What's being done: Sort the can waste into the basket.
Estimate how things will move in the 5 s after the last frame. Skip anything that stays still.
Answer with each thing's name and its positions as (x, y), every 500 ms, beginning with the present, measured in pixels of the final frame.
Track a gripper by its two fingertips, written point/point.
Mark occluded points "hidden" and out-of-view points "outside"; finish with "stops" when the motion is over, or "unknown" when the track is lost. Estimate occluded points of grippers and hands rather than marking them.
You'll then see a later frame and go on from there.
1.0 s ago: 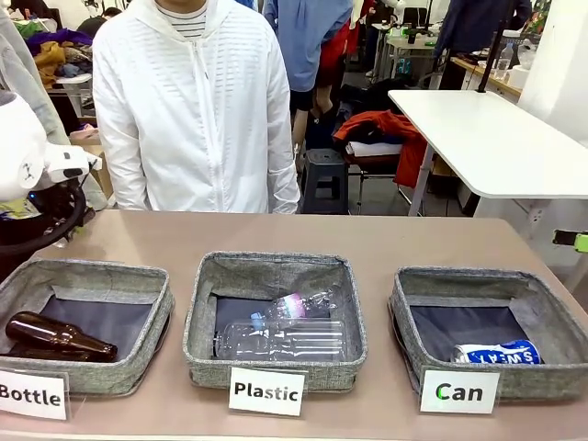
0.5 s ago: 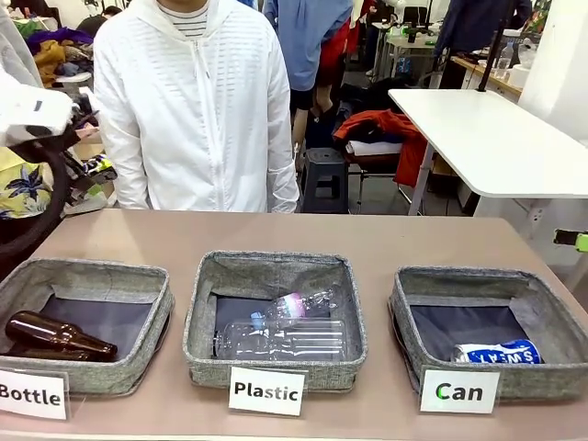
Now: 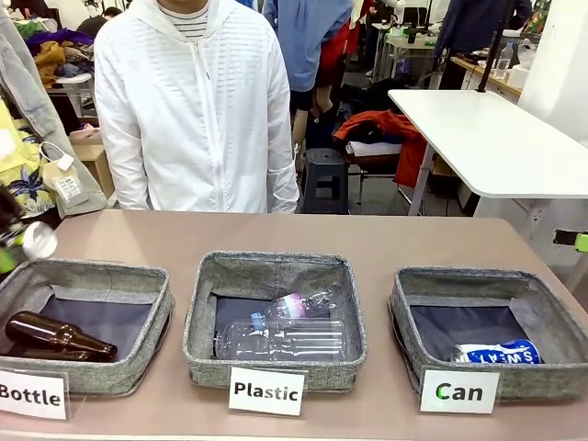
black and lime Pepsi can: (27, 243) (18, 253) (140, 227) (342, 234) (440, 261) (479, 285) (473, 303) (467, 321) (464, 328) stops
robot's left gripper: (10, 268)/(23, 255) outside/(12, 266) (116, 252)/(127, 239) (330, 246)/(333, 232) (448, 293)/(446, 279) (476, 302)/(475, 289) (478, 315)/(486, 282) (483, 306)/(491, 273) (444, 257)/(445, 226) (288, 155)/(284, 147) (120, 172)/(130, 178)
robot's right gripper: (552, 238)/(575, 240) (552, 238)/(575, 240) outside outside outside outside outside outside outside (559, 222)/(557, 216) (445, 201)/(444, 177)

